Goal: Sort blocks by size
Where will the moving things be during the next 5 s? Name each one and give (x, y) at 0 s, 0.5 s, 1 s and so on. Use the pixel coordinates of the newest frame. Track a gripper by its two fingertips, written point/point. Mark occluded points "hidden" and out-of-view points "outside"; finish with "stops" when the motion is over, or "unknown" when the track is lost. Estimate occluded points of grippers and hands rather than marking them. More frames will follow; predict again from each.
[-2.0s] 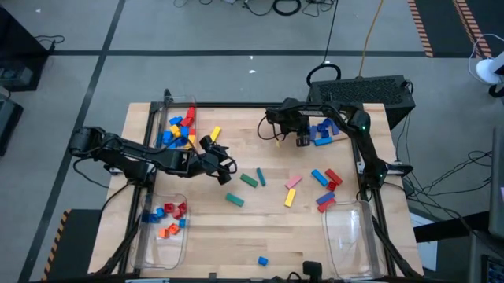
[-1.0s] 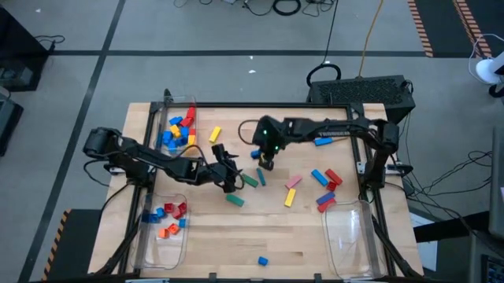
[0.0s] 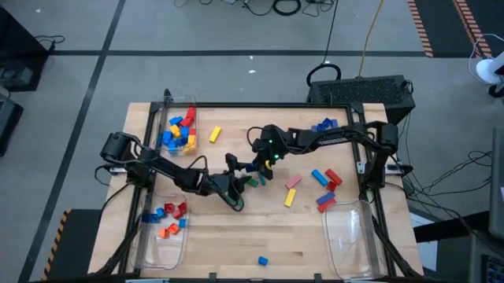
dark blue cube: (250, 167) (248, 169) (248, 171) (244, 172) (230, 181) hidden hidden hidden hidden hidden (170, 215)
robot's left gripper: (252, 164)/(252, 176) (251, 164)/(251, 173) (251, 166)/(252, 173) (249, 164)/(250, 171) (233, 173)/(237, 180) (185, 201)/(188, 209) (171, 212)/(174, 219) (170, 208)/(176, 219) (168, 194)/(177, 206) (176, 178)/(186, 190) (185, 154)/(195, 166)
robot's right gripper: (249, 169)/(250, 167) (248, 173)/(248, 170) (247, 173)/(247, 170) (247, 175)/(247, 170) (250, 171)/(250, 165) (255, 174)/(255, 168) (256, 176)/(256, 170) (261, 175)/(262, 169) (289, 140)/(291, 133) (315, 123)/(320, 118) (325, 124)/(332, 120)

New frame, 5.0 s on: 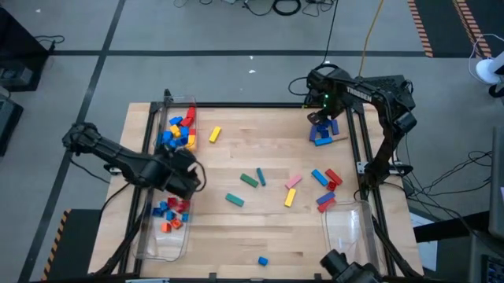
robot's left gripper: (185, 154)/(195, 166) (223, 133)/(231, 147) (233, 126)/(240, 140) (235, 113)/(242, 127) (234, 112)/(241, 125) (234, 112)/(241, 125) (234, 112)/(240, 126) (230, 117)/(236, 131) (246, 126)/(249, 140) (267, 131)/(270, 145) (269, 130)/(271, 145)
robot's right gripper: (325, 124)/(332, 120) (316, 127)/(324, 127) (321, 112)/(327, 107) (315, 124)/(317, 117) (317, 127)/(318, 120) (313, 127)/(317, 121) (322, 113)/(327, 113) (316, 124)/(316, 124) (328, 115)/(328, 115) (349, 163)/(349, 163) (339, 181)/(339, 181)

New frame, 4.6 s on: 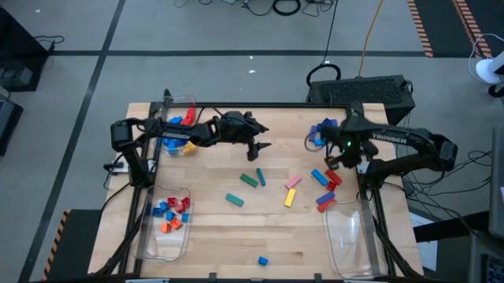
red cube: (332, 186) (332, 186) (329, 189) (329, 189) (329, 189) (333, 191) (339, 193) (343, 193) (344, 193) (339, 193) (320, 188)
long light blue block: (319, 178) (319, 178) (311, 171) (302, 164) hidden (298, 161) stops
robot's left gripper: (269, 131)/(271, 144) (269, 131)/(271, 145) (259, 125)/(263, 139) (252, 124)/(257, 138) stops
robot's right gripper: (350, 169)/(350, 169) (338, 182)/(338, 182) (321, 183)/(321, 183) (330, 180)/(332, 177) (325, 195)/(335, 187) (328, 193)/(337, 187) (333, 193)/(340, 188) (339, 196)/(347, 190) (348, 194)/(349, 194) (341, 192)/(341, 192) (307, 175)/(307, 175)

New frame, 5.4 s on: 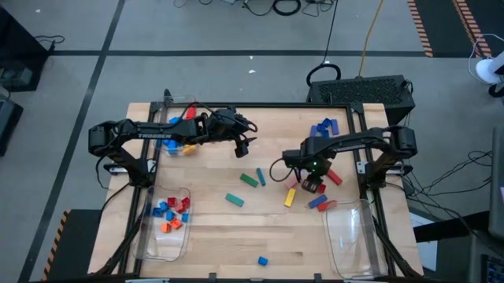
red cube: (320, 188) (320, 188) hidden hidden (263, 164) (257, 161) (255, 160) (251, 168) (262, 194) (266, 202) (266, 202)
robot's left gripper: (252, 123)/(256, 137) (252, 123)/(256, 137) (251, 124)/(256, 139) (252, 136)/(255, 152) (256, 151)/(256, 166) (259, 155)/(258, 170) (260, 154)/(260, 165) (257, 153)/(257, 162) (238, 154)/(240, 161) (240, 166)/(243, 172) (242, 173)/(243, 179)
robot's right gripper: (320, 182)/(324, 174) (320, 193)/(326, 181) (315, 193)/(317, 189) (272, 179)/(273, 175) (260, 168)/(261, 164) (253, 166)/(252, 161) (252, 164)/(251, 160) (250, 153)/(250, 142) (263, 156)/(266, 141) (271, 194)/(271, 177) (267, 206)/(268, 188)

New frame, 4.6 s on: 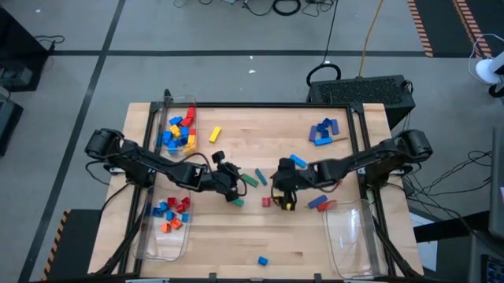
red cube: (266, 202) (266, 202) (266, 203) (266, 204) (262, 207) (258, 210) (256, 210) (254, 206) (253, 201) (242, 200) (215, 204)
robot's left gripper: (241, 168)/(243, 174) (242, 173)/(244, 179) (242, 178)/(244, 184) (248, 188)/(249, 195) (256, 198)/(254, 207) (259, 206)/(255, 218) (259, 207)/(257, 217) (260, 211)/(258, 217) (261, 204)/(261, 209) (256, 191)/(257, 197) (233, 192)/(234, 198)
robot's right gripper: (270, 197)/(270, 179) (264, 207)/(266, 190) (263, 205)/(264, 189) (265, 209)/(265, 199) (259, 211)/(259, 205) (255, 215)/(254, 209) (253, 217)/(252, 212) (250, 216)/(249, 210) (251, 215)/(248, 202) (264, 190)/(268, 176) (271, 203)/(273, 188)

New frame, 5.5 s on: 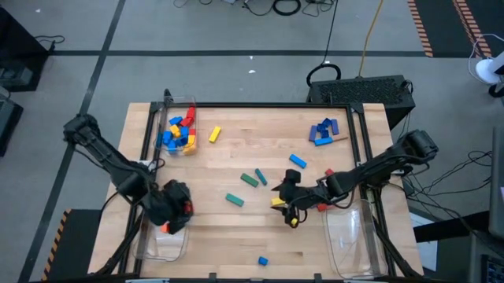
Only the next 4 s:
red cube: (187, 208) hidden hidden hidden hidden hidden (178, 219) hidden hidden
blue cube: (263, 261) (263, 261) (263, 261) (263, 261) (263, 261) (262, 259) (257, 249) (248, 237) (244, 234)
robot's left gripper: (193, 209)/(194, 214) (179, 206)/(181, 211) (180, 207)/(183, 218) (184, 214)/(187, 226) (198, 211)/(201, 224) (215, 221)/(216, 236) (225, 227)/(226, 241) (239, 226)/(239, 239) (242, 223)/(242, 237)
robot's right gripper: (271, 207)/(272, 191) (265, 220)/(265, 204) (270, 244)/(267, 227) (266, 259)/(262, 243) (264, 271)/(261, 253) (263, 265)/(262, 250) (259, 253)/(259, 248) (249, 239)/(249, 235) (243, 235)/(243, 230)

